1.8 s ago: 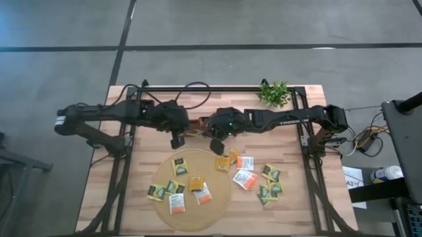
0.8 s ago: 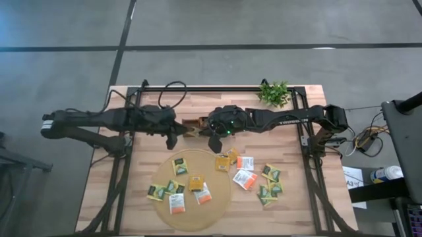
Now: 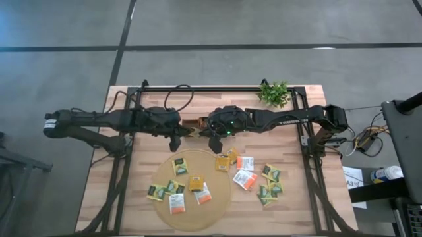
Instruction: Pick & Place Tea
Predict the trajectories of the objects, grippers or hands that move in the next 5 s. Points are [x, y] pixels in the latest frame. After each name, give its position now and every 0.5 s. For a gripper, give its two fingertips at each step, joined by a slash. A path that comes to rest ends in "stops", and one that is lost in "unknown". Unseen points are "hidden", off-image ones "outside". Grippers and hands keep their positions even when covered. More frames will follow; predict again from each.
green tea bag: [194, 132] [194, 130] [193, 126] [191, 122] stops
robot's left gripper: [191, 132]/[191, 132] [188, 130]/[188, 130] [185, 123]/[185, 123] [187, 120]/[187, 120] [189, 122]/[189, 122] [190, 119]/[190, 120] [189, 112]/[190, 114] [187, 126]/[187, 129] [180, 158]/[181, 161] [178, 160]/[178, 163] [172, 159]/[173, 162]
robot's right gripper: [200, 134]/[200, 134] [206, 136]/[208, 130] [218, 136]/[221, 130] [229, 132]/[232, 127] [233, 132]/[236, 128] [233, 131]/[236, 127] [233, 132]/[236, 127] [233, 133]/[235, 128] [227, 141]/[229, 137] [222, 151]/[224, 147] [203, 169]/[206, 165]

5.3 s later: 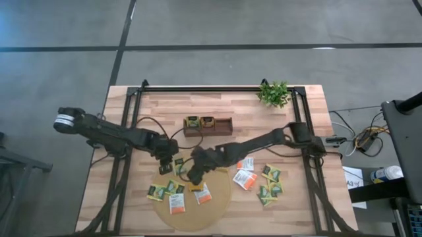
green tea bag: [180, 166] [180, 166] [181, 166] [181, 166] [181, 166] [181, 166] [181, 166] [181, 166] [181, 166] [183, 144] [186, 125]
green tea bag: [156, 192] [156, 192] [157, 191] [157, 191] [157, 190] [156, 188] [156, 188] [156, 188] [156, 188] [157, 184] [158, 181]
robot's left gripper: [172, 159]/[172, 162] [172, 158]/[173, 161] [175, 158]/[175, 161] [175, 158]/[176, 160] [174, 162]/[175, 165] [175, 159]/[176, 161] [176, 159]/[177, 162] [178, 164]/[179, 166] [177, 163]/[177, 164] [181, 149]/[181, 149] [185, 120]/[185, 120]
robot's right gripper: [190, 172]/[193, 169] [184, 174]/[186, 171] [187, 174]/[190, 171] [187, 174]/[190, 171] [187, 174]/[190, 171] [188, 173]/[190, 171] [188, 173]/[190, 171] [188, 173]/[190, 170] [188, 173]/[190, 171] [194, 161]/[196, 158] [213, 144]/[216, 141]

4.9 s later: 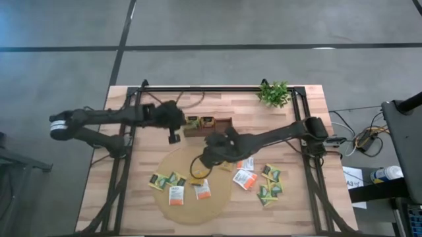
green tea bag: [185, 126] [187, 120] [191, 121] stops
robot's left gripper: [185, 124]/[185, 124] [187, 120]/[187, 120] [190, 122]/[190, 122] [190, 119]/[190, 119] [189, 115]/[190, 119] [190, 131]/[191, 136] [175, 159]/[175, 163] [167, 170]/[167, 174] [175, 172]/[174, 176] [197, 176]/[196, 180] [216, 176]/[217, 180]
robot's right gripper: [210, 144]/[213, 141] [225, 144]/[228, 141] [225, 144]/[228, 142] [226, 144]/[229, 142] [225, 145]/[228, 142] [217, 148]/[220, 146] [202, 162]/[204, 160] [210, 169]/[213, 167] [237, 183]/[240, 182] [249, 193]/[252, 192] [249, 189]/[249, 189]

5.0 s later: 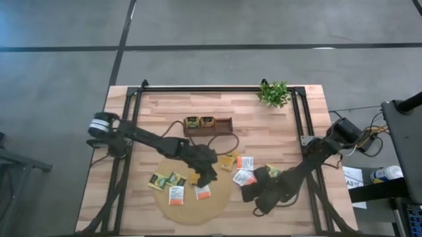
white and orange tea bag: [244, 179] [244, 179] [243, 179] [243, 178] [242, 178] [242, 178] [242, 178] [241, 176] [241, 174] [241, 174] [239, 164]
white and orange tea bag: [245, 163] [245, 163] [245, 163] [245, 163] [245, 163] [245, 163] [245, 163] [245, 161] [245, 159] [245, 158] [247, 154]
white and orange tea bag: [247, 178] [247, 178] [247, 178] [247, 176] [247, 176] [247, 176] [247, 176] [246, 174] [246, 172] [246, 172] [247, 169]
robot's left gripper: [216, 176]/[217, 180] [232, 169]/[234, 173] [232, 164]/[234, 167] [231, 163]/[234, 166] [231, 165]/[234, 168] [233, 168]/[236, 172] [233, 168]/[237, 173] [234, 174]/[237, 178] [234, 173]/[237, 177] [236, 174]/[236, 174] [229, 163]/[229, 163]

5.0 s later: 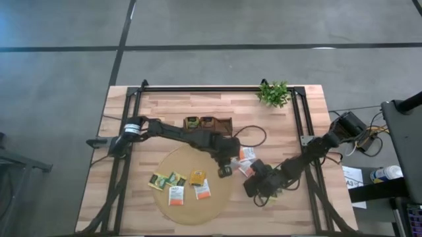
white and orange tea bag: [239, 164] hidden hidden hidden hidden hidden [223, 120] stops
robot's left gripper: [229, 163]/[229, 163] [224, 124]/[224, 124] [220, 119]/[220, 119] [218, 120]/[218, 120] [218, 122]/[218, 122] [219, 116]/[218, 119] [218, 112]/[217, 115] [214, 111]/[214, 114] [231, 117]/[232, 121] [239, 151]/[239, 155] [241, 155]/[242, 158]
robot's right gripper: [246, 182]/[246, 182] [250, 173]/[250, 173] [251, 172]/[251, 172] [252, 172]/[252, 172] [252, 171]/[252, 171] [252, 171]/[252, 171] [253, 171]/[253, 171] [253, 171]/[253, 171] [254, 171]/[254, 171] [263, 158]/[263, 158] [259, 154]/[264, 154]

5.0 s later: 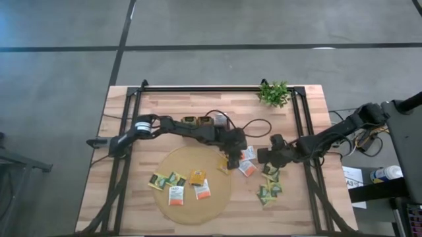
white and orange tea bag: [247, 153] [248, 153] [248, 152] [249, 152] [249, 152] [249, 152] [246, 152] [244, 151] hidden [224, 120] [222, 119]
robot's left gripper: [241, 155]/[242, 158] [239, 156]/[239, 159] [244, 152]/[244, 155] [243, 155]/[243, 158] [243, 155]/[243, 159] [243, 156]/[243, 159] [242, 153]/[243, 156] [228, 151]/[230, 154] [206, 146]/[209, 148] [190, 133]/[192, 134] [188, 119]/[190, 120]
robot's right gripper: [259, 154]/[264, 154] [257, 156]/[263, 156] [258, 156]/[262, 155] [257, 155]/[262, 155] [254, 152]/[259, 152] [255, 152]/[257, 152] [252, 152]/[252, 152] [247, 142]/[247, 142] [239, 121]/[239, 121] [227, 117]/[227, 117] [224, 117]/[224, 117]

